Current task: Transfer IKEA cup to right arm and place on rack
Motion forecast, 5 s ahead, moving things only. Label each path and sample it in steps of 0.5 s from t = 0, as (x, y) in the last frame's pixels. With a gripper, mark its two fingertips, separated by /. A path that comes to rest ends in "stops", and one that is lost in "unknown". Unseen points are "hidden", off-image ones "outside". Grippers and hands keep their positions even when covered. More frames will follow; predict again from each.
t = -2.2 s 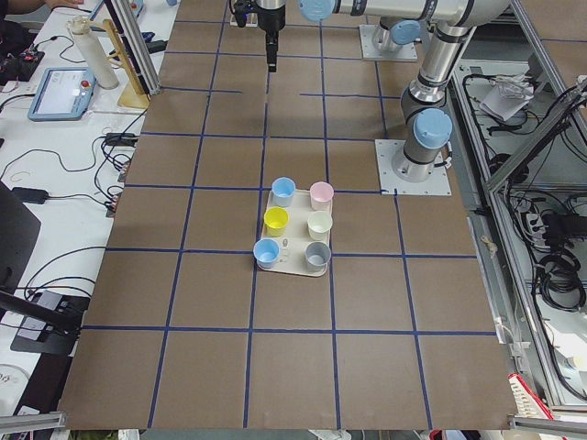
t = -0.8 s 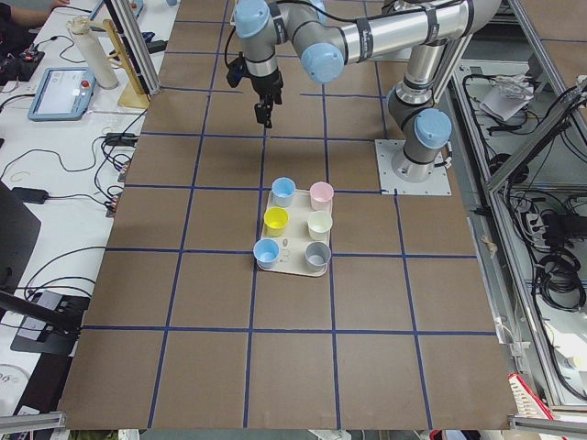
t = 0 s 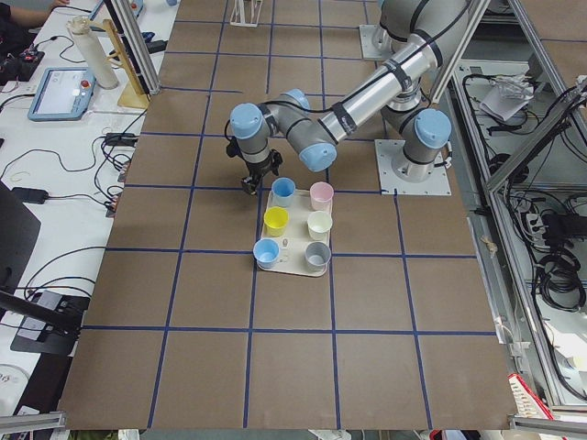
light blue cup: (283, 192) (283, 192) (282, 191) (279, 190) (276, 168) (274, 114) (274, 71) (275, 43) (279, 20) (284, 3) hidden
robot's left gripper: (258, 194)/(276, 175) (262, 206)/(280, 189) (267, 203)/(280, 192) (271, 197)/(273, 195) (267, 179)/(268, 178) (270, 126)/(270, 126) (271, 70)/(271, 69) (276, 41)/(276, 40) (279, 12)/(279, 12) (284, 3)/(284, 3) (285, 1)/(285, 1)

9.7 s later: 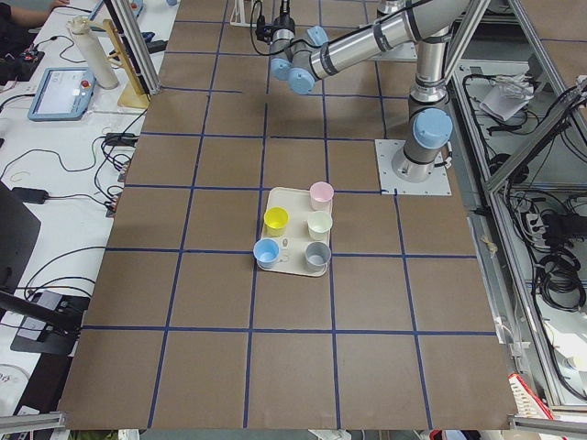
robot's left gripper: outside outside outside (285, 6)/outside (276, 14)/outside (268, 52)/(269, 28) (264, 80)/(265, 54) (266, 99)/(271, 75) (272, 88)/(274, 68) (280, 70)/(280, 52) (279, 74)/(281, 54)

